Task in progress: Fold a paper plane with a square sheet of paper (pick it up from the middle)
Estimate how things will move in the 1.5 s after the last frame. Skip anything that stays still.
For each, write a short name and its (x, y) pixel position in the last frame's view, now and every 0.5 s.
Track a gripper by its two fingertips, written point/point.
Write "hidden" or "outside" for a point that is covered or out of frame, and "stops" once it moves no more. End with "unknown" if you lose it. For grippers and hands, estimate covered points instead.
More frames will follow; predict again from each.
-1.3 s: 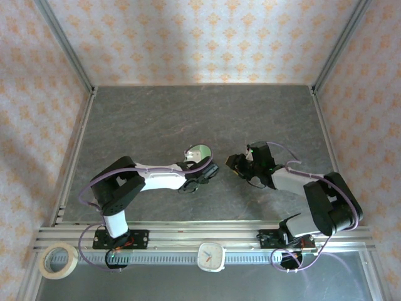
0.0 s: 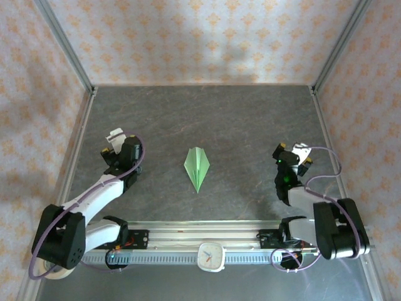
robot's right gripper: (285, 146)/(304, 156) (277, 135)/(297, 141) stops

